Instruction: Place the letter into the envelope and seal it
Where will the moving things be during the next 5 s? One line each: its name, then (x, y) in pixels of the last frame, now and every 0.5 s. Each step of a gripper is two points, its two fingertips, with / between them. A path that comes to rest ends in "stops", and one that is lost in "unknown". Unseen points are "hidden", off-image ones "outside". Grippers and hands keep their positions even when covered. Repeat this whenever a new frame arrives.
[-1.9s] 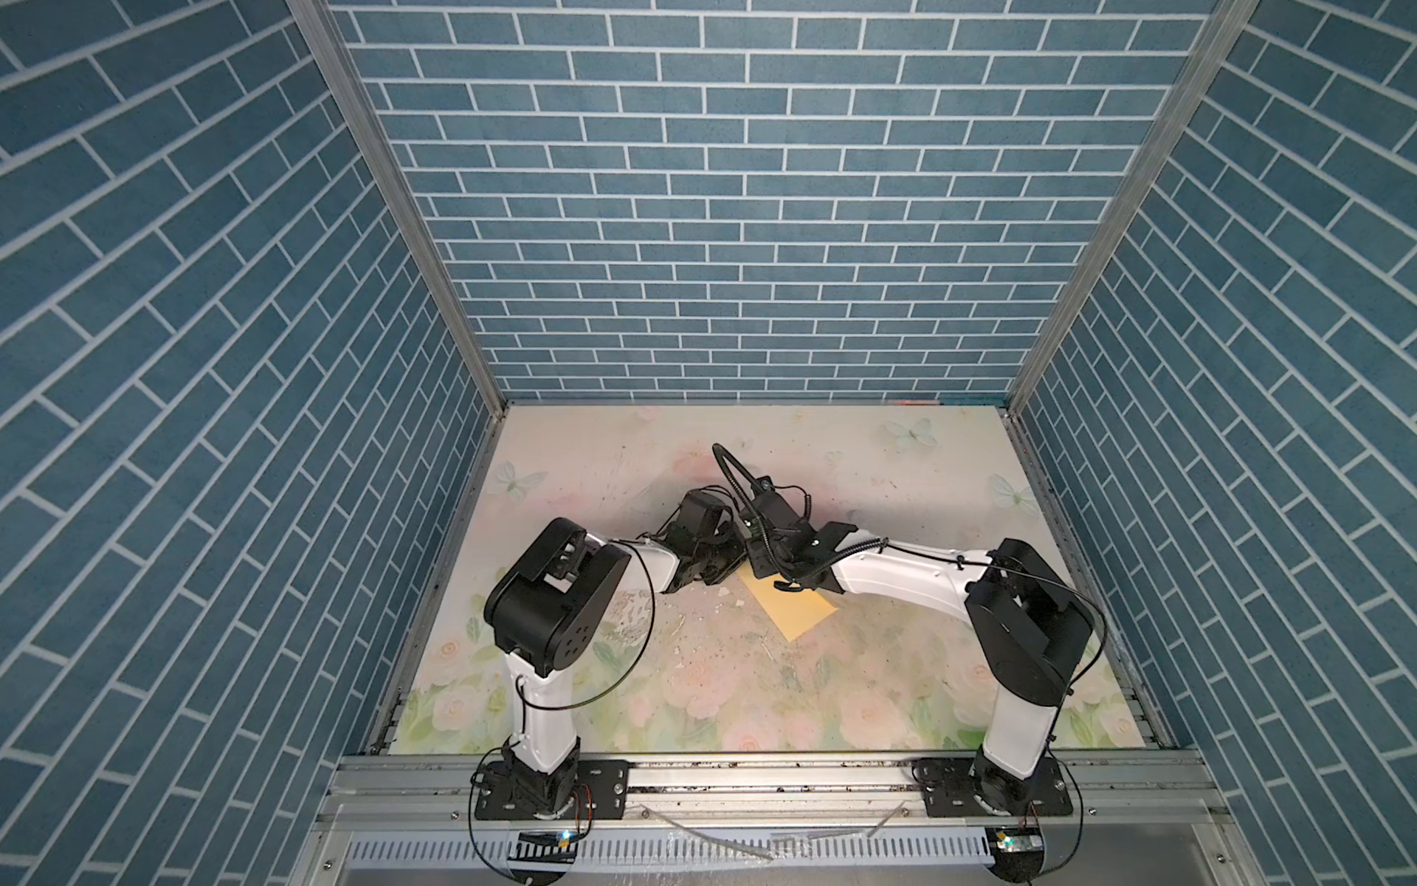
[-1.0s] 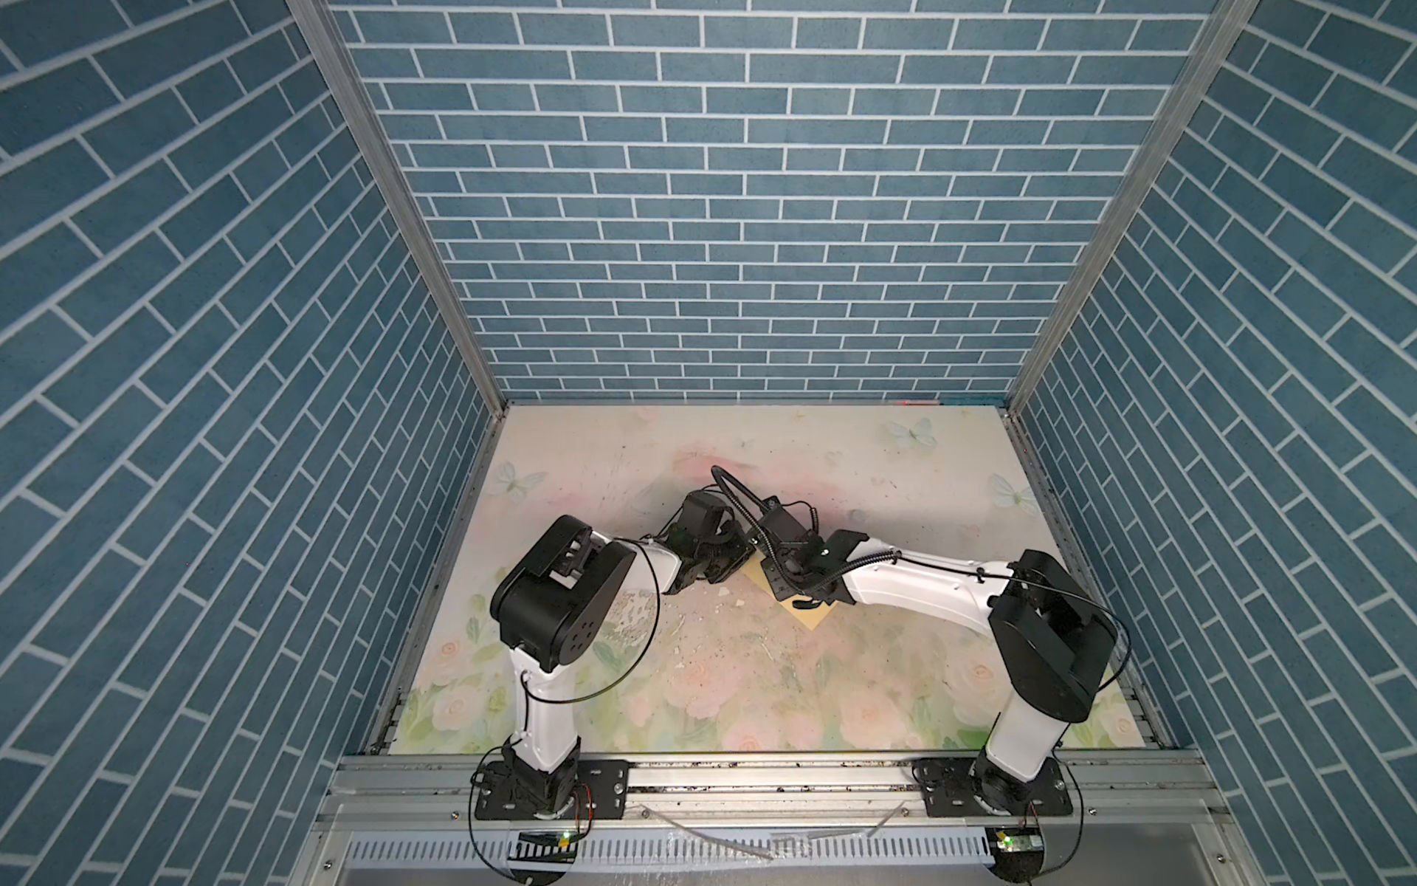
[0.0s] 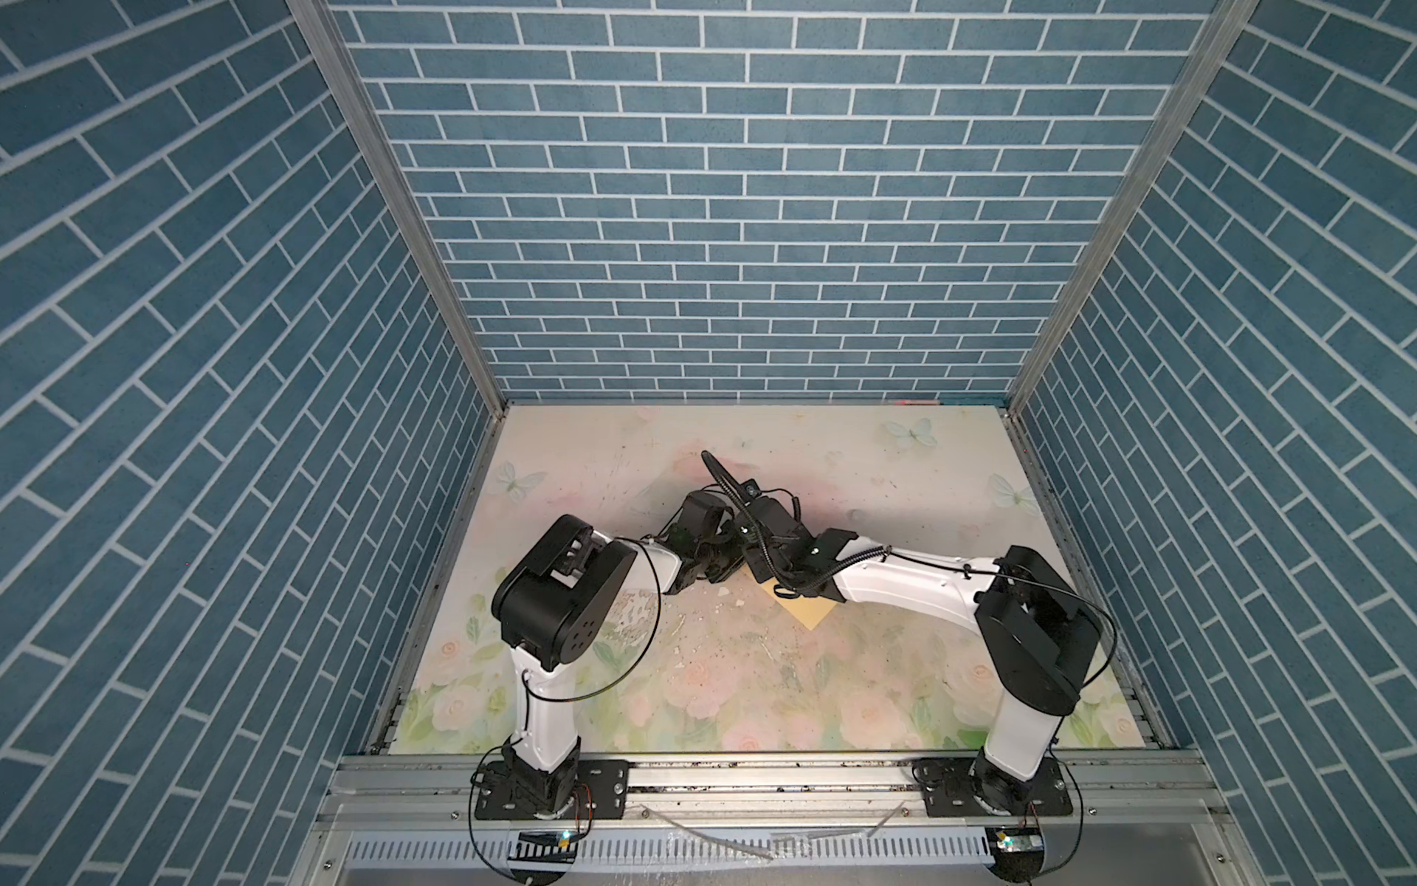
white glue stick: hidden hidden hidden hidden hidden hidden (801, 509) (784, 495) (767, 488) (762, 491) (736, 502)
robot's left gripper: (752, 551)/(753, 550) (753, 551)/(754, 550) (754, 550)/(755, 549) (755, 549)/(755, 548) (755, 549)/(755, 548) (749, 550)/(750, 550) (722, 525)/(748, 500) (744, 510)/(749, 462) (764, 496)/(761, 463) (764, 487)/(763, 473) (734, 494)/(740, 482)
robot's right gripper: (756, 541)/(768, 534) (758, 542)/(769, 534) (762, 548)/(773, 541) (766, 563)/(777, 555) (772, 581)/(783, 572) (765, 547)/(777, 538) (804, 521)/(817, 516) (779, 483)/(792, 480) (757, 482)/(768, 478) (753, 487)/(764, 482) (752, 502)/(779, 489)

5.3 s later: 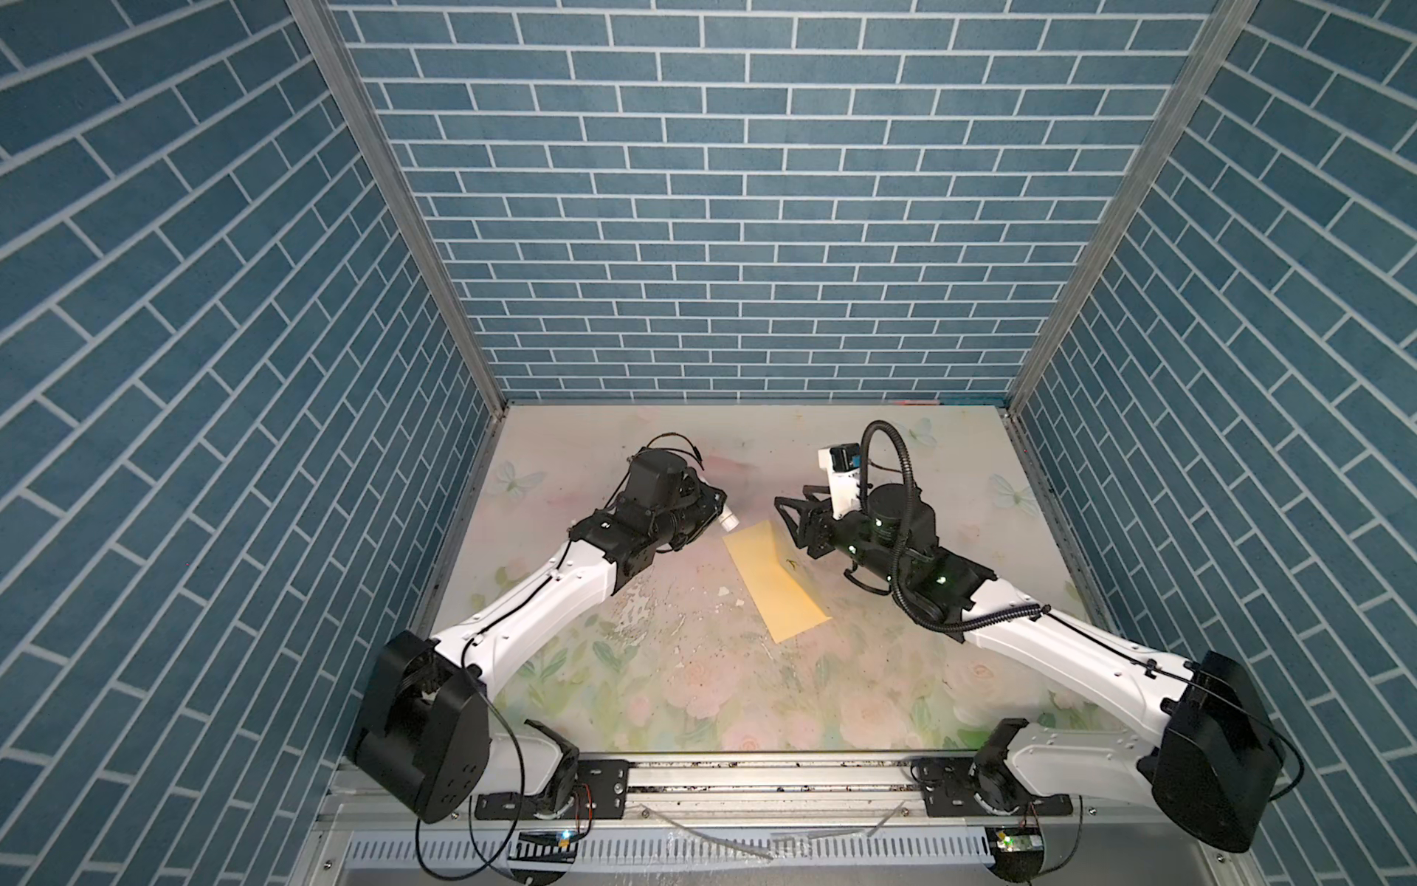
white glue stick: (720, 509) (724, 540) (727, 554) (728, 556) (728, 556) (728, 556) (730, 556) (735, 553) (746, 552) stops
robot's left gripper: (714, 504)/(724, 494) (718, 538)/(729, 530) (720, 552)/(731, 544) (723, 552)/(734, 545) (723, 552)/(734, 544) (723, 551)/(734, 544) (724, 550)/(735, 543) (729, 548)/(740, 541) (742, 544)/(753, 538) stops
robot's right gripper: (777, 500)/(803, 490) (816, 538)/(818, 537) (815, 549)/(816, 549) (812, 555)/(813, 555) (815, 553)/(816, 552) (813, 552)/(814, 552) (783, 555)/(784, 555) (780, 571)/(781, 571) (772, 569)/(772, 569) (782, 578)/(783, 578) (785, 581)/(786, 582)

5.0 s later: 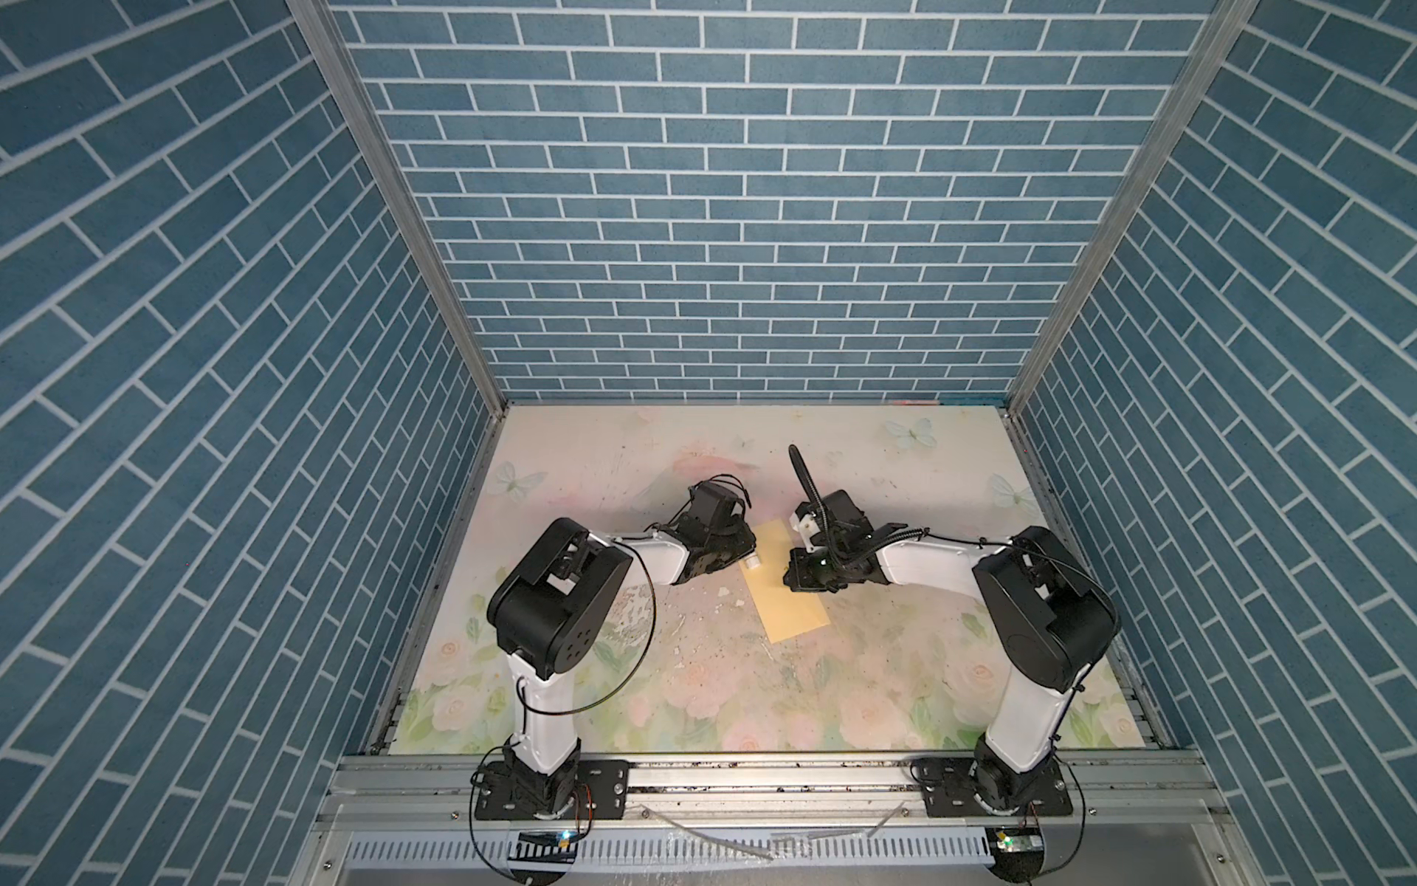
white glue stick: (748, 552) (748, 552) (748, 552) (748, 552) (748, 552) (748, 552) (748, 552) (745, 524) (748, 500) (754, 483) (760, 471)
robot's left gripper: (742, 544)/(753, 537) (742, 544)/(753, 537) (742, 544)/(753, 537) (742, 543)/(752, 537) (742, 543)/(753, 537) (742, 543)/(753, 537) (742, 543)/(752, 537) (736, 524)/(748, 519) (744, 490)/(756, 486) (756, 478)/(766, 473) (766, 468)/(774, 465)
robot's right gripper: (785, 581)/(786, 582) (783, 578)/(784, 578) (782, 574)/(782, 574) (791, 586)/(792, 586) (779, 570)/(780, 570) (797, 589)/(798, 589) (777, 570)/(777, 570) (778, 528)/(783, 528) (789, 513)/(811, 508) (771, 509)/(793, 502) (763, 503)/(775, 499)

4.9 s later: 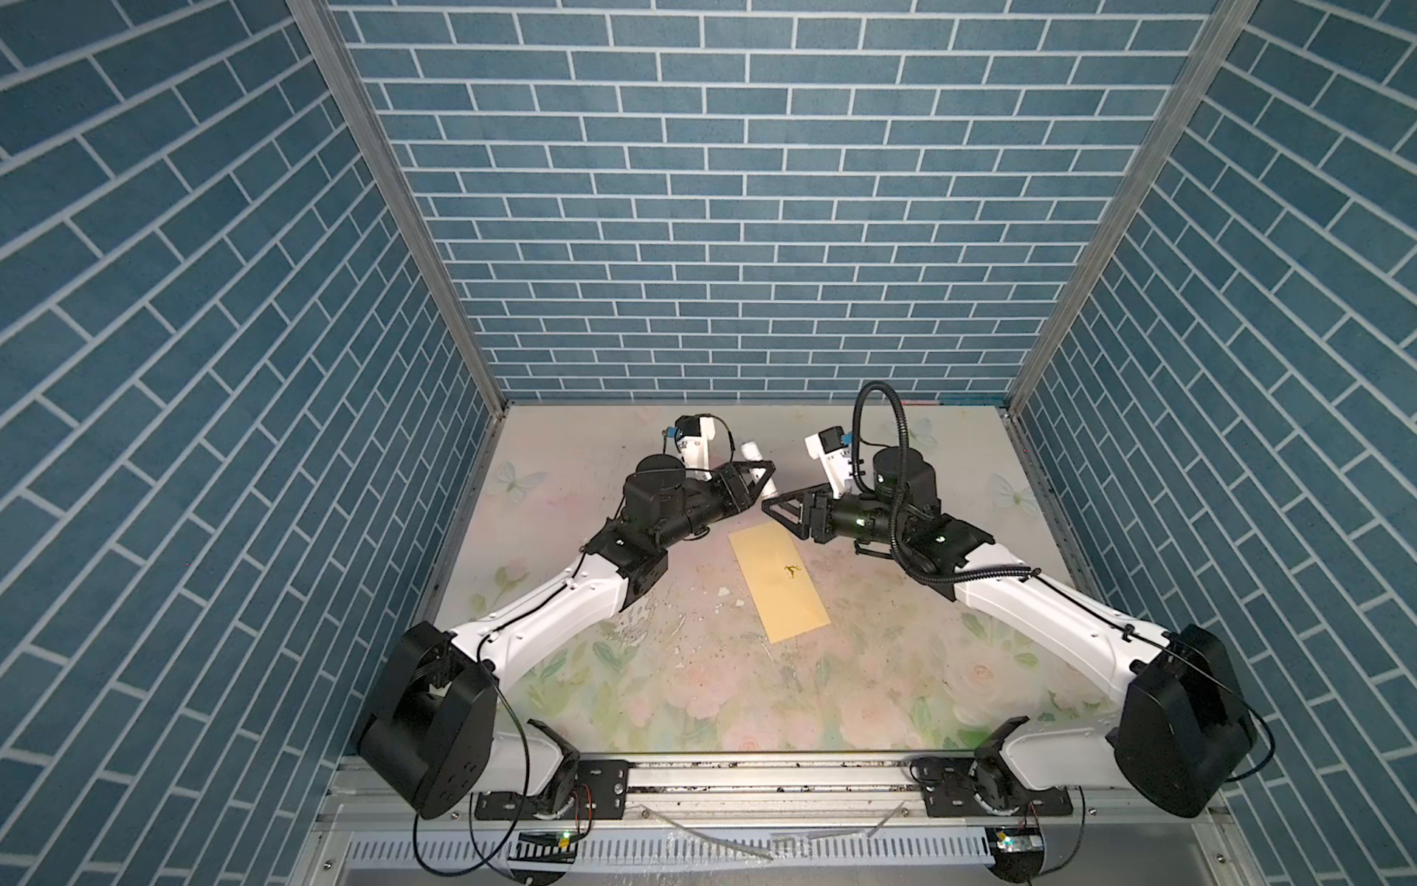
robot's right gripper: (764, 504)/(777, 500) (762, 502)/(768, 500) (764, 508)/(772, 506) (766, 499)/(780, 493) (789, 498)/(817, 484) (765, 504)/(774, 496) (767, 495)/(769, 492) (760, 491)/(768, 486) (757, 484)/(769, 476) (773, 493)/(796, 476) (761, 489)/(764, 485)

